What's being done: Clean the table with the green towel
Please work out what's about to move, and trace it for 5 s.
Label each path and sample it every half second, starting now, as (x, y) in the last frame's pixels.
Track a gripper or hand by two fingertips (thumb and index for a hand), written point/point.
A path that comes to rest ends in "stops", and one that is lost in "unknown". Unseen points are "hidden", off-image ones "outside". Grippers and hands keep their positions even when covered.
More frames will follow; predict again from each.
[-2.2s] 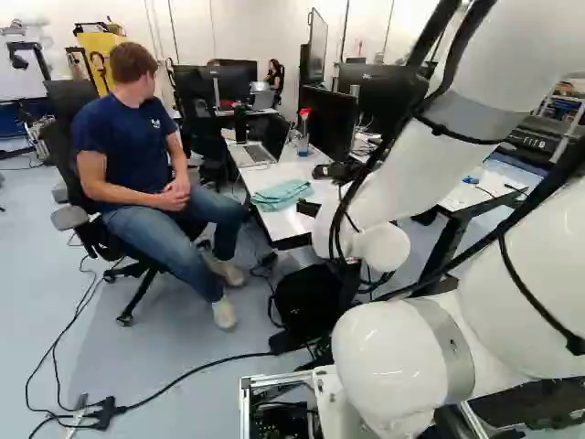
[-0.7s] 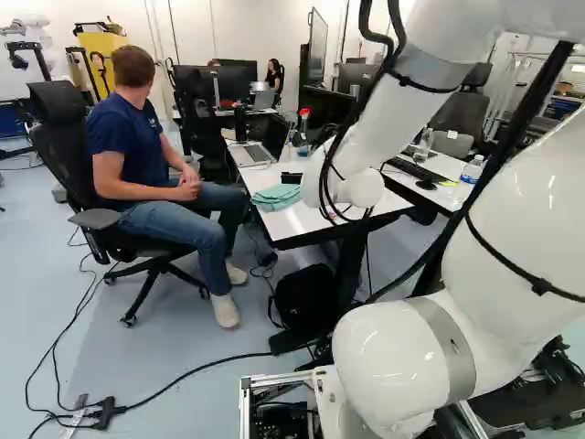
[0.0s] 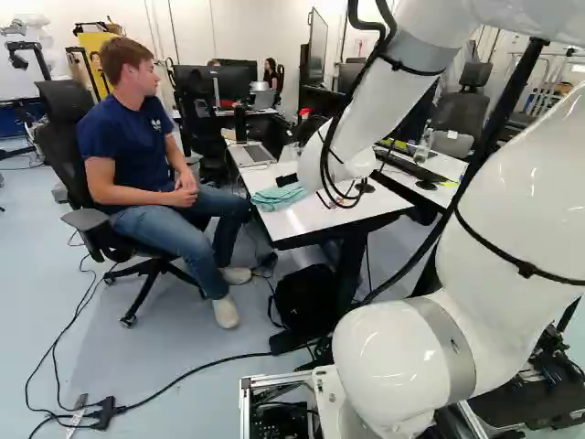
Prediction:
hand on the left: (193, 191)/(197, 198) (185, 196)/(190, 203) (182, 199)/(188, 205) (186, 198)/(191, 204) stops
hand on the right: (175, 187)/(185, 193) (168, 192)/(177, 198) stops
robot's right gripper: (278, 181)/(311, 169) (283, 188)/(312, 172) (288, 187)/(316, 171) (282, 181)/(314, 171) (274, 176)/(308, 171) (274, 182)/(306, 177) (273, 190)/(305, 185) (277, 191)/(302, 187) (287, 191)/(291, 191) (288, 186)/(290, 186) (289, 177)/(290, 177)

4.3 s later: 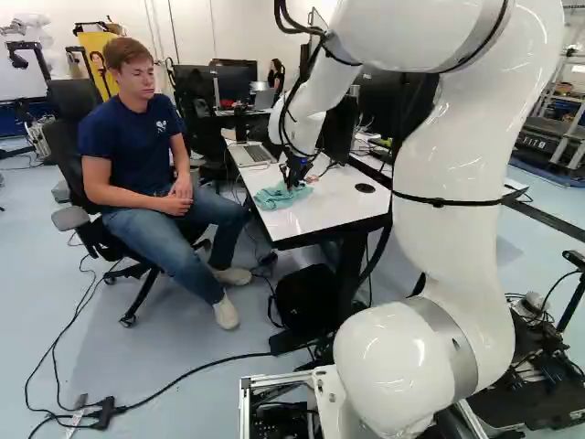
green towel: (283, 195) (285, 189) (286, 183) (291, 178) (296, 172) (299, 169) (301, 169) (302, 172) stops
robot's right gripper: (288, 189)/(290, 189) (288, 181)/(290, 181) (290, 170)/(292, 169) (295, 162)/(296, 162) (300, 158)/(301, 157) (305, 154)/(306, 154) (305, 158)/(307, 158) (305, 165)/(306, 165) (304, 167)/(306, 167) (305, 169)/(306, 169) (306, 174)/(307, 174)

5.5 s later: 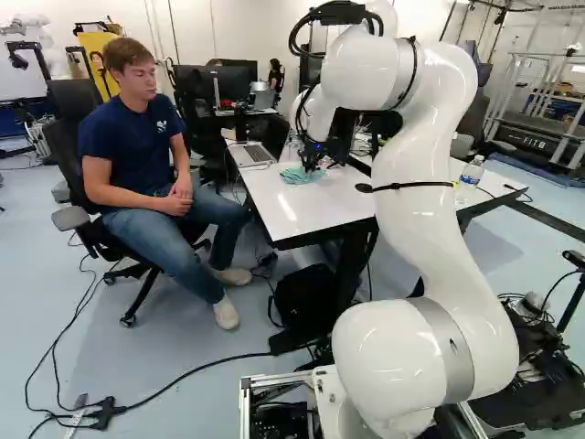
robot's right gripper: (306, 174)/(308, 174) (308, 171)/(309, 171) (306, 167)/(307, 167) (307, 167)/(308, 167) (310, 171)/(312, 171) (313, 176)/(314, 176) (316, 181)/(317, 181) (317, 185)/(319, 185) (313, 180)/(314, 180) (306, 175)/(308, 174) (300, 170)/(301, 170)

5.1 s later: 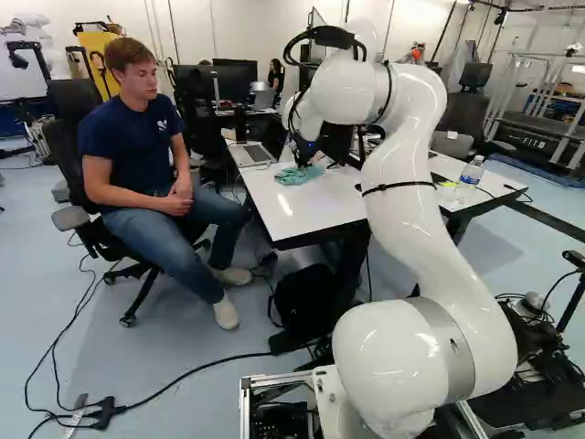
green towel: (299, 175) (296, 174) (293, 174) (292, 177) (293, 181) (294, 185) (296, 185) (300, 184) (305, 185) (311, 188) (306, 188)
robot's right gripper: (299, 169)/(300, 169) (293, 166)/(294, 165) (294, 169)/(296, 169) (296, 174)/(297, 174) (298, 179)/(299, 179) (300, 184)/(302, 184) (301, 177)/(303, 177) (303, 172)/(305, 172) (309, 170)/(311, 170) (314, 173)/(316, 173) (309, 173)/(311, 173)

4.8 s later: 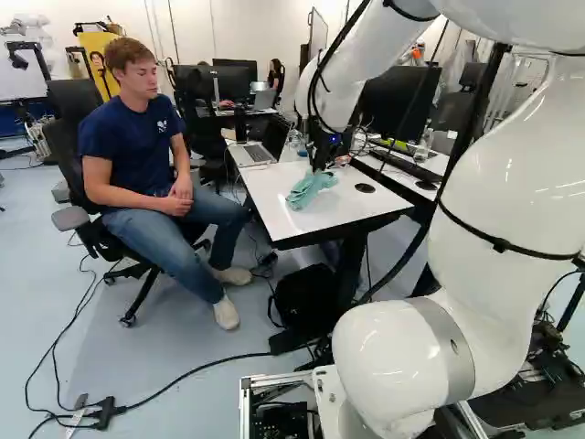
green towel: (311, 188) (298, 188) (293, 194) (289, 199) stops
robot's right gripper: (313, 173)/(315, 173) (302, 173)/(304, 173) (292, 174)/(294, 174) (283, 175)/(297, 172) (273, 173)/(309, 168) (274, 169)/(310, 164) (279, 174)/(317, 168) (283, 176)/(321, 170) (283, 177)/(321, 172) (284, 181)/(321, 176) (286, 185)/(323, 181)

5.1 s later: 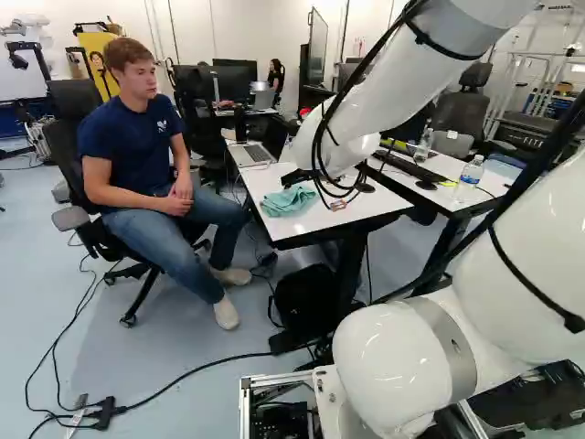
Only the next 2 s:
robot's right gripper: (287, 186)/(324, 182) (291, 191)/(328, 188) (295, 195)/(334, 193) (299, 198)/(338, 196) (301, 200)/(340, 198)

